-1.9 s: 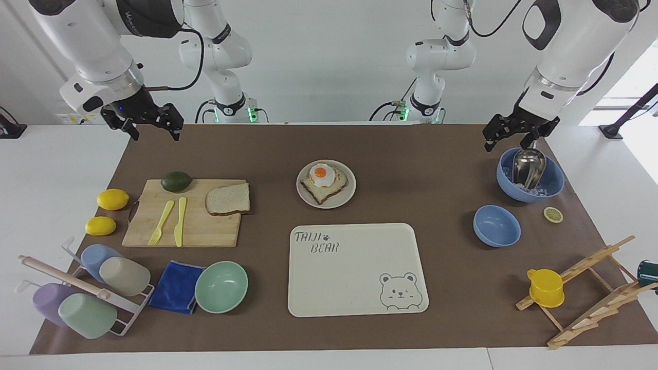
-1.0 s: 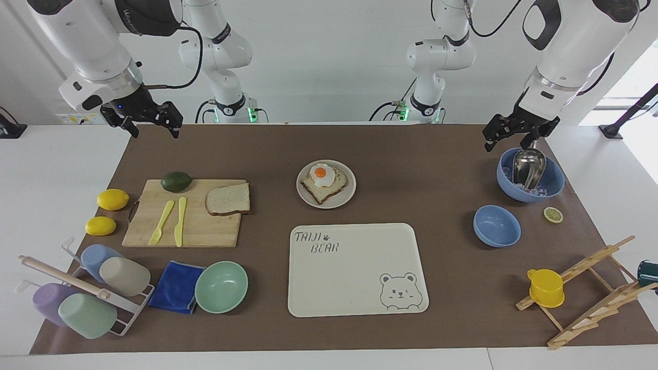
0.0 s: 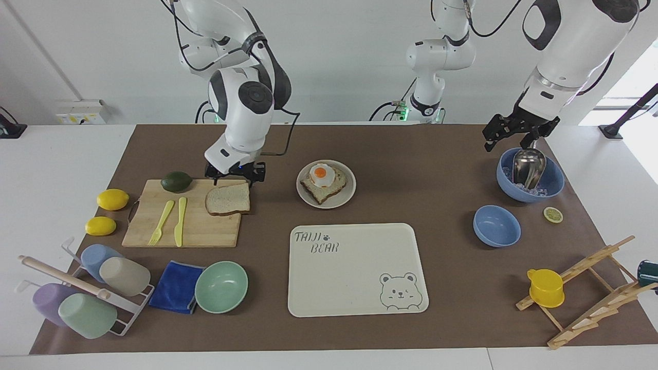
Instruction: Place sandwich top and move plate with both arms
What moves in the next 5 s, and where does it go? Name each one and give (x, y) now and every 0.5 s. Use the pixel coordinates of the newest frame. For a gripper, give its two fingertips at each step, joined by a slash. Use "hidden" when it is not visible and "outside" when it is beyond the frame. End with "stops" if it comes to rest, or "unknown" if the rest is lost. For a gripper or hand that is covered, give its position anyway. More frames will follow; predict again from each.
plain bread slice: (228, 198) (228, 199) (228, 199) (228, 199) (228, 199) (226, 199) (231, 182) (253, 170) (299, 169) (307, 173) (311, 175)
robot's right gripper: (215, 182)/(247, 184) (240, 200)/(268, 201) (234, 198)/(260, 200) (234, 195)/(255, 197) (234, 194)/(249, 196) (237, 194)/(241, 195) (233, 165)/(236, 166) (273, 156)/(276, 157) (307, 153)/(310, 153) (309, 160)/(312, 160) (315, 161)/(318, 161)

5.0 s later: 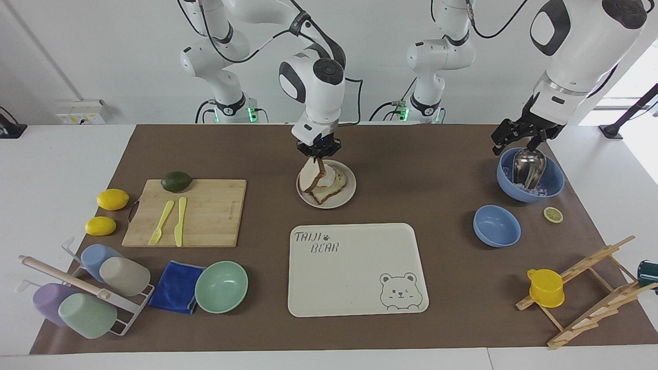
plain bread slice: (311, 175) (314, 173) (320, 173) (325, 178) stops
robot's left gripper: (498, 152)/(529, 149) (497, 153)/(528, 150) (497, 153)/(528, 150) (480, 162)/(511, 160) (404, 178)/(432, 178) (369, 182)/(394, 184) (355, 186)/(378, 188) (354, 186)/(377, 188) (351, 185)/(371, 187) (350, 184)/(363, 186) (352, 185)/(358, 186)
robot's right gripper: (315, 161)/(318, 161) (319, 161)/(324, 161) (322, 156)/(348, 154) (268, 149)/(299, 149) (186, 136)/(218, 138) (174, 142)/(209, 145) (165, 146)/(201, 147) (157, 146)/(193, 146) stops

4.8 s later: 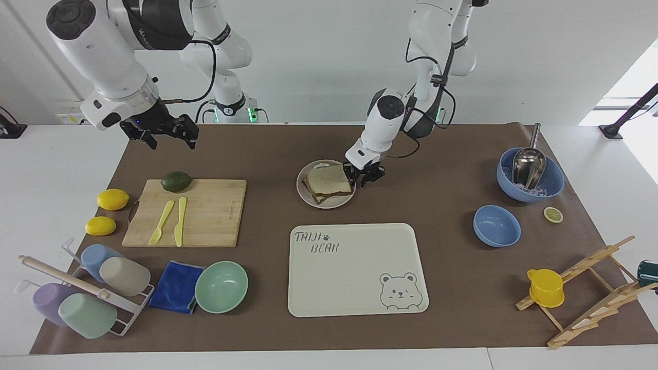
plain bread slice: (329, 181) (329, 181) (328, 181) (329, 183) (341, 191) (353, 207) (361, 246) (366, 262) stops
round beige plate: (326, 184) (327, 184) (326, 184) (327, 186) (339, 195) (350, 211) (358, 250) (362, 266) stops
bread slice with fried egg: (324, 183) (325, 183) (323, 183) (325, 186) (337, 197) (348, 213) (356, 252) (360, 268) stops
robot's left gripper: (351, 185)/(360, 186) (352, 185)/(353, 185) (351, 185)/(352, 185) (353, 185)/(354, 185) (368, 188)/(370, 188) (383, 213)/(384, 213) (390, 248)/(391, 248) (392, 257)/(393, 256) (392, 260)/(407, 257) (431, 249)/(458, 243) (459, 209)/(490, 203)
robot's right gripper: (156, 146)/(192, 146) (151, 146)/(187, 146) (147, 146)/(183, 147) (147, 146)/(183, 147) (145, 148)/(181, 149) (137, 148)/(174, 149) stops

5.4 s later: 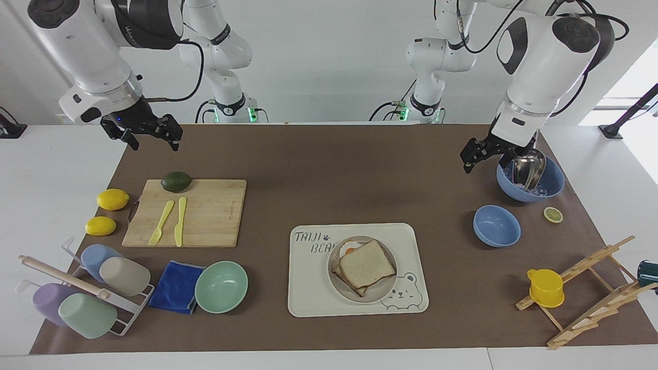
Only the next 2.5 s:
robot's left gripper: (469, 170)/(502, 165) (470, 163)/(502, 159) (472, 139)/(505, 135) stops

